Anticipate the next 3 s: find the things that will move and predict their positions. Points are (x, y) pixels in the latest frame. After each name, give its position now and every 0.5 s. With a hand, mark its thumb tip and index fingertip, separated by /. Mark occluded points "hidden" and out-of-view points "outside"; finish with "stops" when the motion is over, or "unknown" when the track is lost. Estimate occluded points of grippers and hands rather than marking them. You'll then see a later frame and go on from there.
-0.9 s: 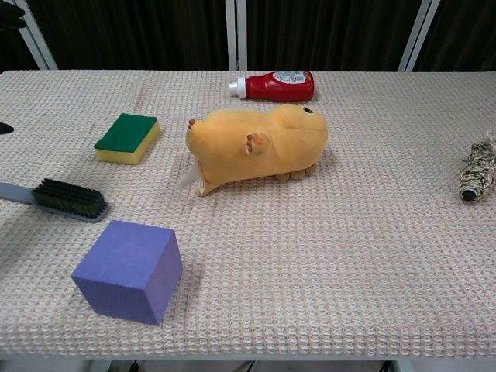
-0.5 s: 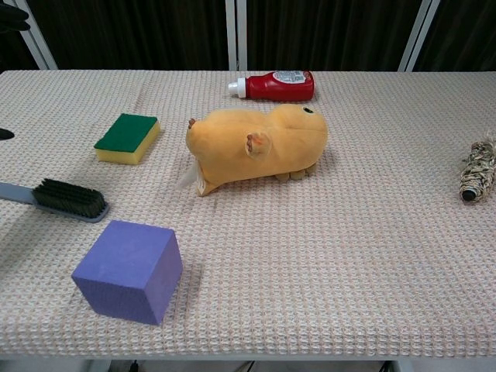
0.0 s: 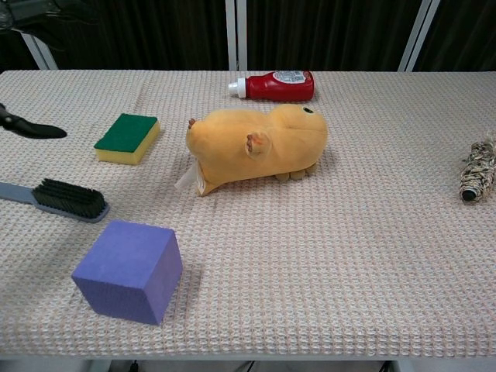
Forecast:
robot hand: (67, 134)/(98, 16) (179, 136)/(236, 40) (217, 139)/(265, 106) (202, 150)/(247, 136) (191, 132)/(234, 123) (191, 152)/(234, 141) (142, 44)/(180, 29)

